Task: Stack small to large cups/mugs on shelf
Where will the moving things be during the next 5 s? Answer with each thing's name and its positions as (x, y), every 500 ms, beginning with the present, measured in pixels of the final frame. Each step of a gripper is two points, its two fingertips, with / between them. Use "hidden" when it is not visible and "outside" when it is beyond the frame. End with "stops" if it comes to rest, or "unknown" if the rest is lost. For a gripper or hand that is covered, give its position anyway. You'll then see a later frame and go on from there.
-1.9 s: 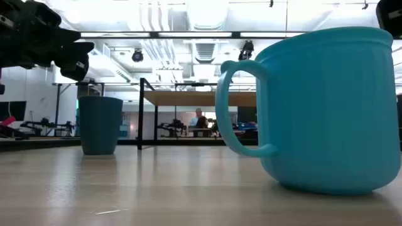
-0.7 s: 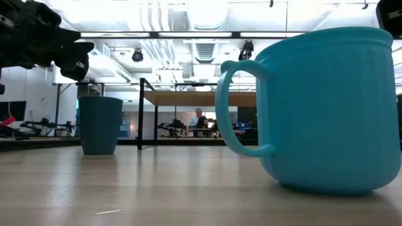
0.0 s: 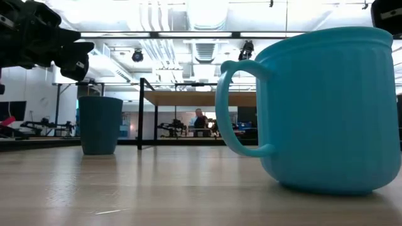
robot's left gripper: (88, 47)/(76, 38) (88, 46)/(75, 41) (94, 37)/(84, 33) outside outside outside outside outside outside outside outside
robot's right gripper: outside outside outside outside outside outside outside outside outside outside (341, 1)/(336, 8)

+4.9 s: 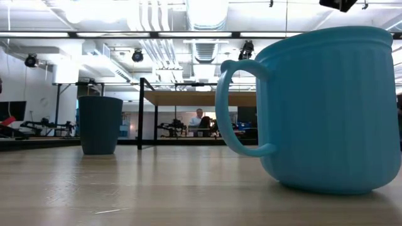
robot's right gripper: (344, 1)/(339, 8) (341, 4)/(336, 11) (362, 60)/(356, 64) (337, 81)/(331, 82) (338, 97)/(330, 98) (336, 105)/(331, 105) (333, 98)/(327, 99) (338, 102)/(332, 102) (331, 102)/(326, 103) (342, 115)/(336, 115) (328, 115)/(328, 115)

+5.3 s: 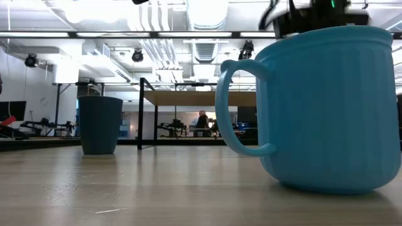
small clear glass: hidden (271, 3) (257, 21) (251, 35) (255, 48) (259, 60) (260, 67) (257, 71) (255, 74) (258, 79) (256, 80)
robot's right gripper: (310, 82)/(310, 82) outside (266, 20)/(266, 20) (257, 38)/(257, 38) (262, 52)/(262, 52) (271, 66)/(271, 66) (271, 70)/(271, 70) (269, 76)/(269, 76) (261, 70)/(261, 70) (266, 77)/(266, 77) (263, 76)/(263, 76)

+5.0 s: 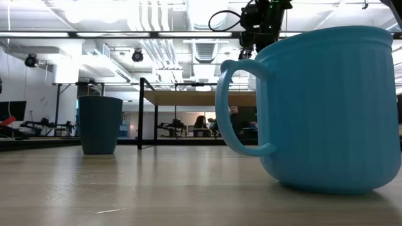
robot's left gripper: outside outside outside outside outside outside (120, 5)/outside outside (78, 27)/(79, 21) (86, 47)/(87, 38) (98, 51)/(98, 41)
robot's right gripper: (262, 76)/(262, 76) (262, 76)/(262, 76) (261, 76)/(261, 76) (261, 75)/(262, 76) (258, 67)/(259, 67) (256, 25)/(257, 30) (272, 3)/(272, 7) (290, 12)/(290, 15) (308, 53)/(309, 55) (312, 77)/(314, 80) (285, 58)/(285, 63)

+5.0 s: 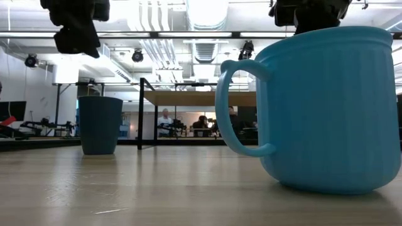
dark blue cup: (100, 125) (100, 125) (99, 125) (98, 125) (97, 126) (96, 126) (96, 126) (109, 91) (130, 34) (157, 28) (164, 53)
robot's left gripper: (98, 51)/(98, 41) (108, 60)/(108, 49) (106, 87)/(108, 79) (118, 73)/(120, 64) (105, 84)/(107, 79) (104, 95)/(107, 92) (102, 112)/(103, 112) (110, 79)/(110, 79) (133, 6)/(133, 6) (159, 7)/(159, 7) (167, 43)/(167, 43)
robot's right gripper: (285, 58)/(285, 63) (299, 50)/(298, 56) (299, 62)/(298, 67) (298, 65)/(298, 70) (298, 64)/(297, 69) (296, 63)/(295, 68) (295, 63)/(295, 68) (296, 63)/(295, 68) (305, 69)/(304, 74) (294, 43)/(293, 49) (294, 42)/(293, 48)

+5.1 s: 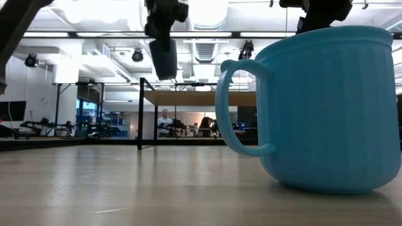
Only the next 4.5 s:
dark blue cup: (164, 59) (169, 72) stops
robot's left gripper: (167, 48)/(167, 48) (172, 63)/(172, 63) (172, 64)/(172, 63) (174, 60)/(174, 57) (176, 42)/(177, 39) (167, 13)/(168, 9) outside outside stops
robot's right gripper: (292, 44)/(292, 49) (290, 46)/(289, 51) (289, 45)/(289, 50) (289, 45)/(289, 50) (289, 45)/(289, 50) (287, 42)/(286, 47) outside/(266, 1) outside outside (275, 44)/(273, 54)

